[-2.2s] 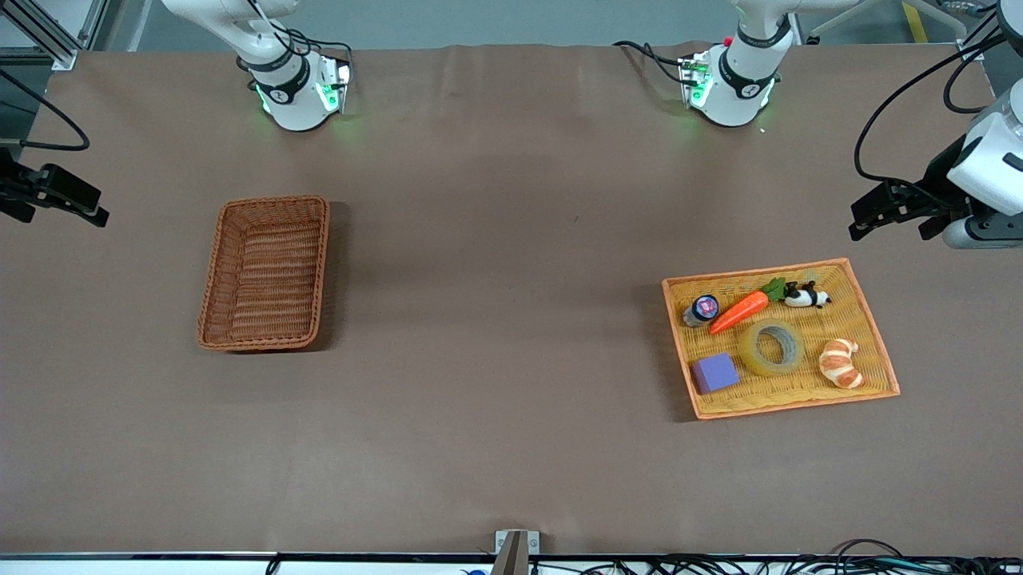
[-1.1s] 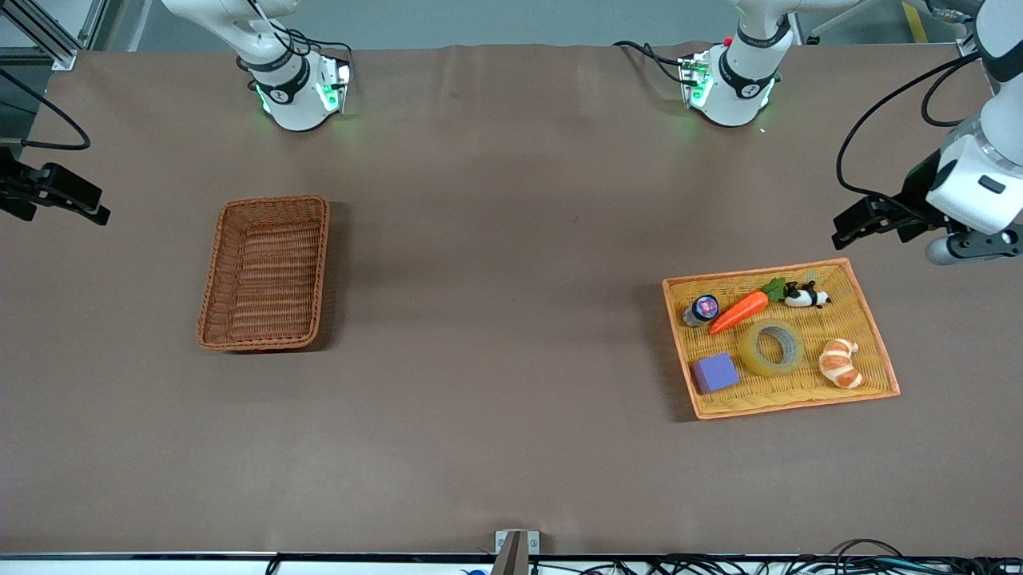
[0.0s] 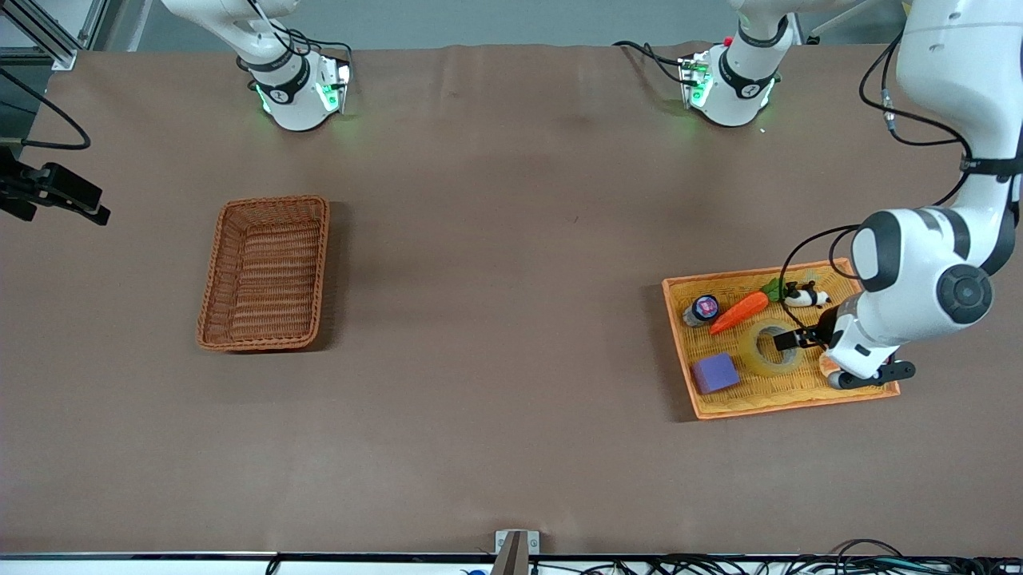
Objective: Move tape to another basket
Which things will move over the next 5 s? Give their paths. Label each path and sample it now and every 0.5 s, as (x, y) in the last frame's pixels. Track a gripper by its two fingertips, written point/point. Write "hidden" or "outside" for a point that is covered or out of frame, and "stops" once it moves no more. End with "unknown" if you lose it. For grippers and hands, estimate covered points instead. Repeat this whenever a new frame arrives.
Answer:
yellowish tape roll: (770, 347) (779, 348) (787, 349) (761, 342) (672, 319) (583, 296) (506, 280) (460, 280) (463, 306) (465, 321) (465, 325)
robot's left gripper: (779, 345)/(822, 337) (771, 336)/(809, 329) (785, 344)/(799, 342) (826, 347)/(836, 346) (771, 333)/(784, 335) (600, 293)/(611, 295) (521, 282)/(531, 284) (472, 282)/(481, 284) (477, 310)/(486, 311) (469, 313)/(497, 317) (495, 333)/(542, 335)
robot's right gripper: (36, 214)/(104, 219) (36, 214)/(104, 218) (37, 214)/(105, 218) (37, 214)/(105, 218) (37, 214)/(105, 218) (37, 214)/(105, 218) (37, 215)/(105, 218) (61, 226)/(130, 226) (154, 273)/(216, 267) (236, 308)/(293, 299) (332, 324)/(383, 314)

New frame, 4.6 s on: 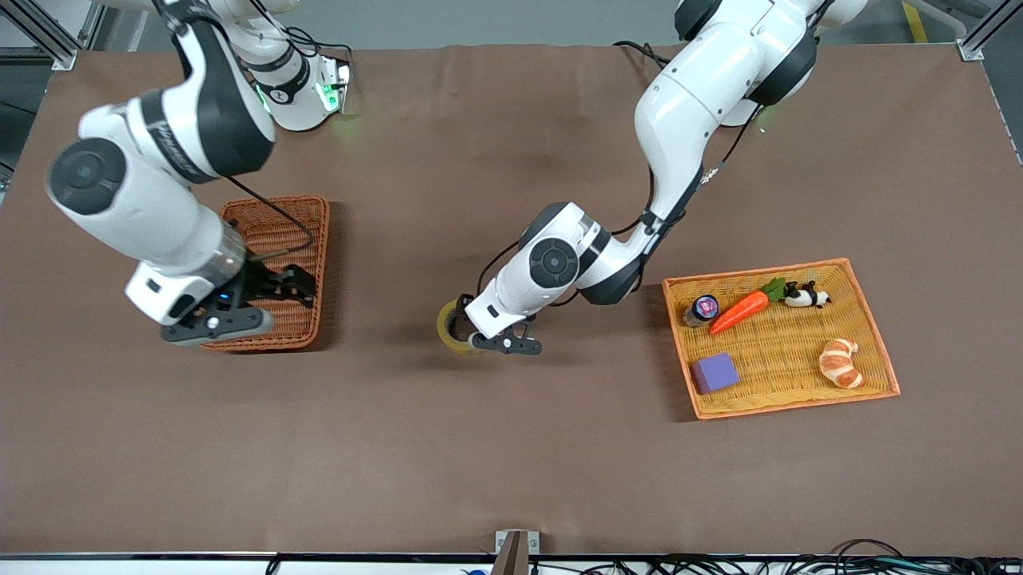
yellowish tape roll: (465, 324) (465, 326) (465, 326) (465, 326) (463, 328) (460, 331) (457, 334) (414, 329) (317, 302) (241, 274) (268, 269)
robot's left gripper: (465, 315)/(499, 319) (517, 337)/(565, 337) (656, 337)/(710, 332) (707, 316)/(766, 309) (792, 270)/(856, 270) (836, 233)/(897, 231) stops
robot's right gripper: (251, 312)/(307, 303) (349, 326)/(398, 317) (413, 323)/(457, 316) (421, 328)/(463, 321) (420, 332)/(461, 326) (419, 337)/(451, 333) (429, 338)/(439, 338) (387, 331)/(398, 331) (276, 310)/(288, 309) (206, 285)/(217, 282) (238, 280)/(248, 277)

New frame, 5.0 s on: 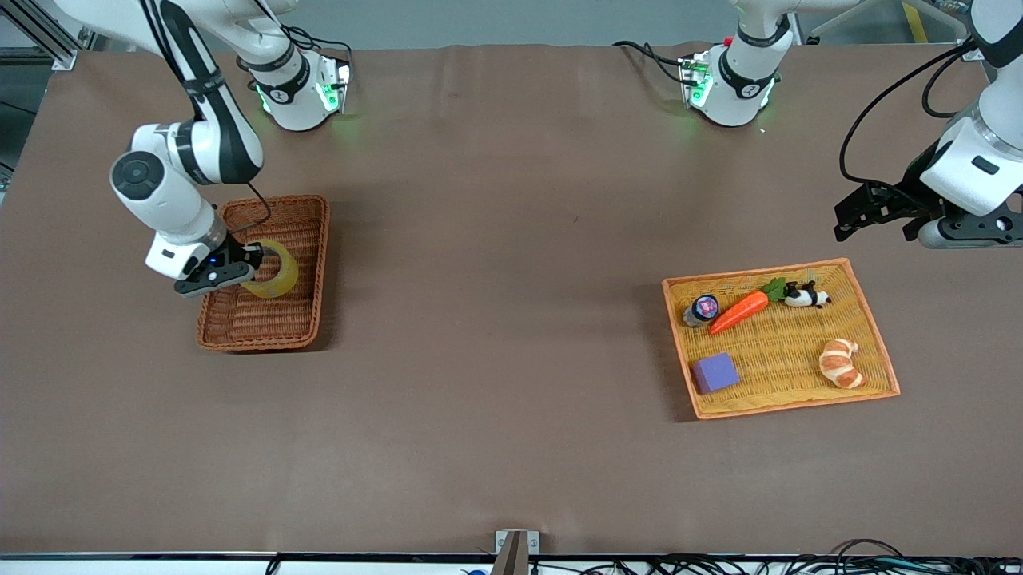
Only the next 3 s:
robot's right gripper: (239, 280)/(248, 277) (237, 283)/(260, 276) (188, 298)/(240, 290) (113, 272)/(180, 270) (51, 204)/(119, 206) (50, 199)/(118, 201) (40, 197)/(110, 199)

